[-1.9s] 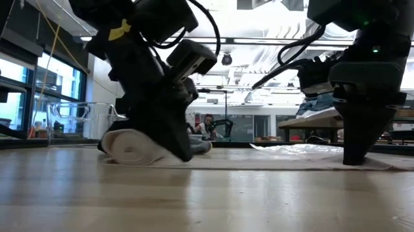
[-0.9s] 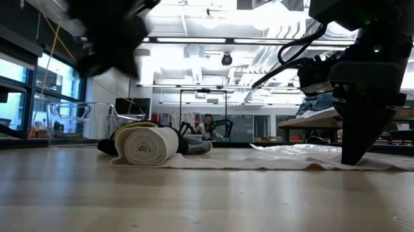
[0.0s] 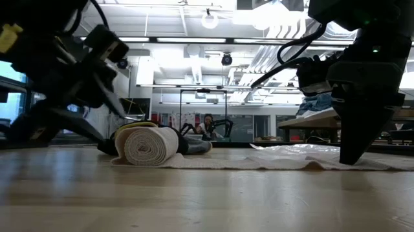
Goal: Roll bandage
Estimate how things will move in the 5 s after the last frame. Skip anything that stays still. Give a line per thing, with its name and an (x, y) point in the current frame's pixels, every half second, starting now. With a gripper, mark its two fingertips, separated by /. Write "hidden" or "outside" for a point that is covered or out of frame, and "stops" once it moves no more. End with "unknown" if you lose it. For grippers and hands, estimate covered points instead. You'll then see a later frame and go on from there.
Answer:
beige elastic bandage: (220, 159) (220, 159) (230, 157) (236, 157) (234, 157) (232, 158) (230, 158) (231, 159) (234, 159) (247, 158) (259, 157)
robot's left gripper: (106, 144)/(125, 122) (129, 158)/(154, 125) (150, 139)/(172, 104) (165, 129)/(186, 94) (188, 118)/(208, 85) (123, 111)/(145, 85) (127, 154)/(154, 127) (131, 149)/(158, 122) (135, 147)/(162, 120) (154, 160)/(182, 133) (188, 133)/(211, 105)
robot's right gripper: (344, 170)/(344, 170) (344, 170)/(344, 170) (343, 170)/(343, 170) (342, 170)/(342, 170) (342, 170)/(342, 170) (340, 169)/(340, 169) (352, 171)/(352, 171) (360, 173)/(360, 173) stops

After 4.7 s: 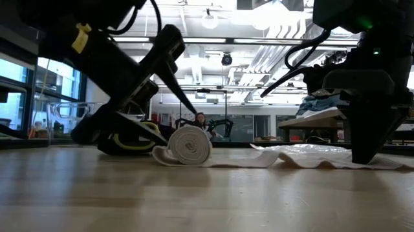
beige elastic bandage: (256, 157) (262, 157) (268, 156) (274, 155) (274, 155) (274, 155) (274, 156) (267, 157) (216, 159) (183, 158) (181, 158)
robot's left gripper: (172, 146)/(197, 116) (197, 140)/(221, 111) (230, 116)/(251, 85) (201, 99)/(223, 74) (196, 121)/(225, 93) (197, 146)/(228, 125) (192, 153)/(226, 132) (182, 167)/(214, 152) (119, 165)/(126, 164) (87, 145)/(94, 145) (83, 144)/(90, 143)
robot's right gripper: (361, 173)/(361, 173) (360, 173)/(360, 173) (358, 173)/(358, 173) (358, 173)/(358, 173) (358, 173)/(358, 173) (358, 173)/(358, 173) (354, 171)/(354, 171) (354, 171)/(354, 171) (336, 169)/(336, 169) (323, 169)/(323, 169) (296, 163)/(296, 163)

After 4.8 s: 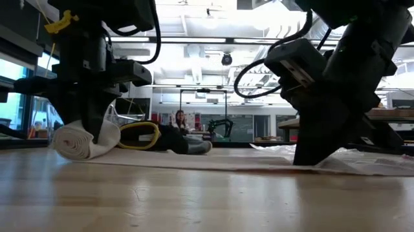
beige elastic bandage: (181, 158) (181, 158) (181, 157) (181, 157) (189, 153) (207, 150) (227, 153) (235, 156) (237, 157) stops
robot's left gripper: (82, 144)/(89, 144) (86, 144)/(93, 143) (89, 143)/(96, 143) (90, 143)/(98, 141) (120, 123)/(128, 121) (152, 130)/(160, 126) (171, 144)/(189, 134) (178, 144)/(203, 128) (141, 112)/(164, 102) (128, 160)/(156, 143) (129, 169)/(152, 157)
robot's right gripper: (300, 174)/(300, 174) (297, 141)/(297, 141) (340, 173)/(340, 173) (367, 176)/(367, 176) (364, 176)/(364, 176) (362, 176)/(362, 176) stops

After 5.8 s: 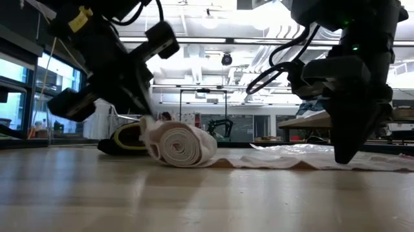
beige elastic bandage: (241, 153) (248, 149) (263, 150) (269, 150) (278, 153) (278, 154) (278, 156) (278, 157) (278, 157) (276, 157) (280, 155)
robot's left gripper: (155, 123)/(155, 123) (190, 105)/(190, 105) (224, 103)/(224, 103) (237, 96)/(239, 94) (263, 108)/(265, 106) (251, 108)/(263, 91) (217, 82)/(219, 73) (216, 134)/(216, 134) (239, 133)/(239, 133) (236, 147)/(236, 147) (227, 156)/(227, 156)
robot's right gripper: (338, 164)/(338, 164) (329, 161)/(329, 161) (328, 161)/(328, 161) (331, 161)/(331, 161) (333, 162)/(333, 162) (333, 156)/(333, 156) (280, 37)/(280, 37) (219, 104)/(219, 104) (246, 150)/(246, 150) (233, 154)/(233, 154) (236, 155)/(236, 155)

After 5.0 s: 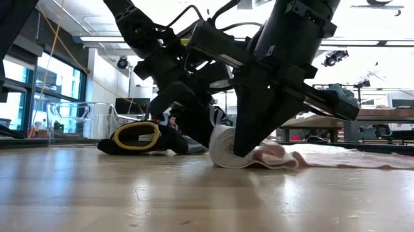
beige elastic bandage: (280, 155) (277, 155) (275, 155) (274, 155) (272, 155) (263, 152) (261, 153) (261, 153) (261, 153) (263, 154) (267, 154)
robot's left gripper: (227, 156)/(227, 156) (223, 151)/(223, 151) (234, 144)/(234, 144) (241, 160)/(241, 160) (242, 161)/(242, 161) (240, 155)/(240, 155) (233, 148)/(233, 148) (216, 107)/(216, 107) (238, 58)/(238, 58) (258, 24)/(258, 24) (221, 30)/(221, 30)
robot's right gripper: (236, 155)/(236, 155) (231, 144)/(231, 144) (292, 161)/(292, 161) (294, 174)/(294, 174) (277, 175)/(277, 175) (262, 166)/(262, 166) (294, 140)/(294, 140) (314, 116)/(314, 116) (376, 143)/(376, 143) (363, 152)/(363, 152) (359, 158)/(359, 158)

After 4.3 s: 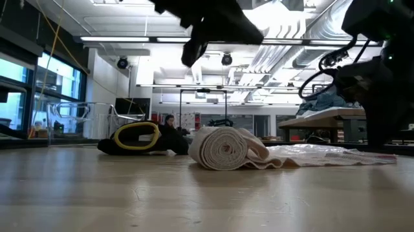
beige elastic bandage: (261, 153) (265, 154) (269, 155) (273, 156) (275, 156) (276, 157) (276, 157) (276, 157) (281, 157) stops
robot's left gripper: (263, 40)/(263, 40) (236, 24)/(236, 24) (200, 37)/(200, 37) (163, 45)/(163, 45) (167, 50)/(167, 50) (174, 116)/(185, 102) (179, 137)/(204, 116) (191, 130)/(215, 109) (190, 129)/(216, 106) (202, 143)/(230, 118) (203, 160)/(231, 137)
robot's right gripper: (370, 150)/(370, 150) (357, 153)/(357, 153) (385, 165)/(385, 165) outside outside (413, 110)/outside outside (352, 140)/(353, 141) (377, 171)/(377, 171) stops

